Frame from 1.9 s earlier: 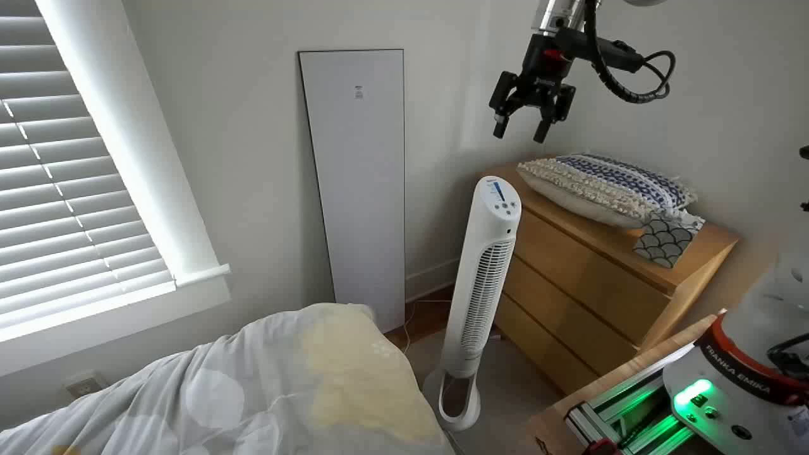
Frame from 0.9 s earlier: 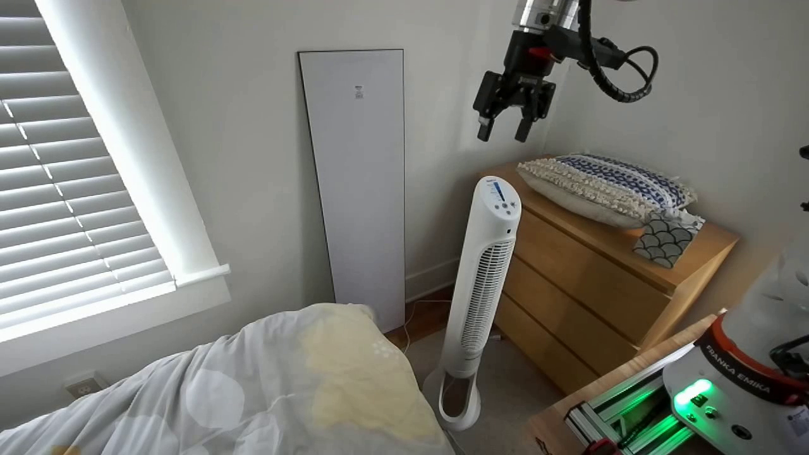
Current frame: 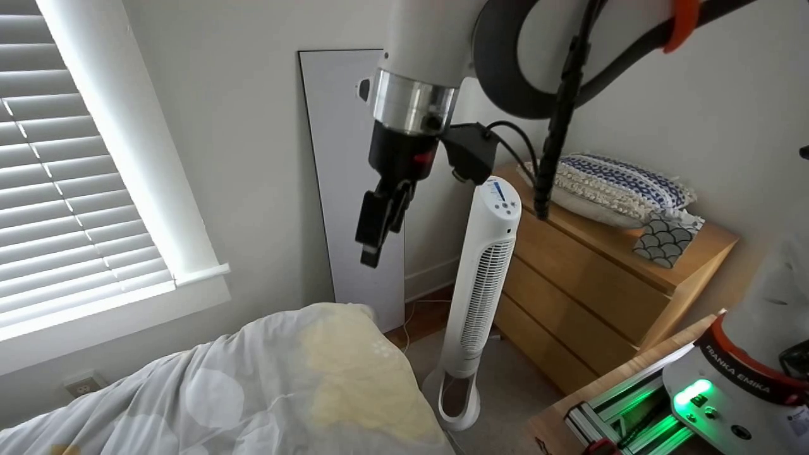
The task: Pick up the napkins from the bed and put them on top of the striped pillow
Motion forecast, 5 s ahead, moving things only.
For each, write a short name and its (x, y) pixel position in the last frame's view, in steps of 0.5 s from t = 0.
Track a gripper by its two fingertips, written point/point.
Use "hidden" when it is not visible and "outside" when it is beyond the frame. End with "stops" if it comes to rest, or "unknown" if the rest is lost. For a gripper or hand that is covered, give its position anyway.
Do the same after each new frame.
gripper: (392, 229)/(371, 260) (384, 242)/(365, 276) (378, 243)/(358, 277) (320, 341)/(294, 385) (285, 452)/outside outside outside outside outside outside outside

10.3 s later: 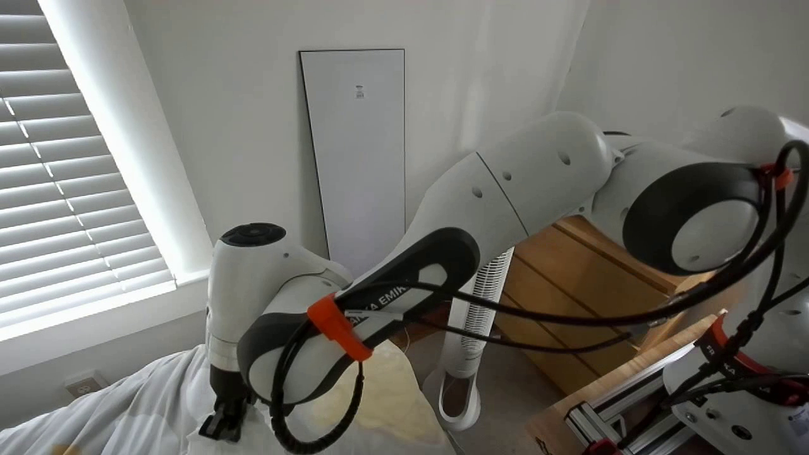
white paper napkins: (230, 449) (292, 420) (382, 377) (475, 333) (568, 289) (562, 281) (551, 245) (561, 201) (595, 178) (607, 177) (610, 179)
gripper: (234, 433)/(233, 435) (285, 401)/(285, 402) (407, 353)/(407, 354) (492, 292)/(492, 293) (549, 273)/(549, 275) (549, 272)/(549, 273) (536, 232)/(536, 232) (558, 197)/(558, 197) (600, 176)/(598, 176) (613, 176)/(612, 175) (608, 170)/(607, 169)

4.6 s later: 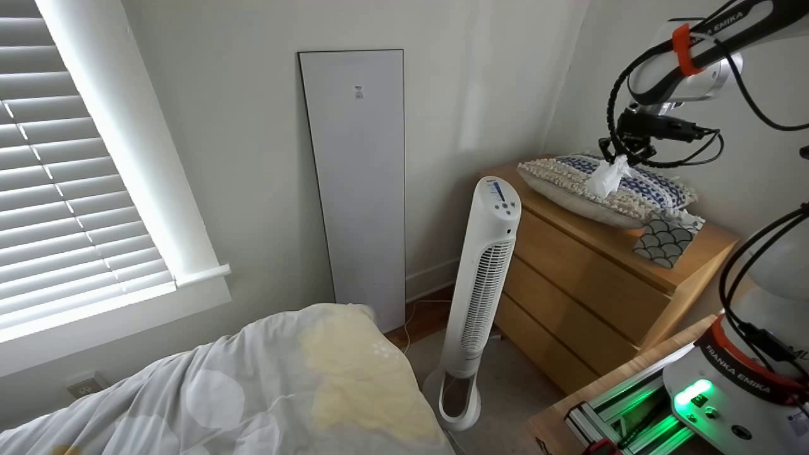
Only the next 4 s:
gripper: (613, 176)/(612, 175) (610, 169)/(609, 169) (635, 169)/(634, 169) (634, 182)/(634, 181) (635, 188)/(621, 182) (639, 177)/(612, 169) (630, 175)/(600, 168) (625, 172)/(592, 168) (647, 167)/(613, 166)

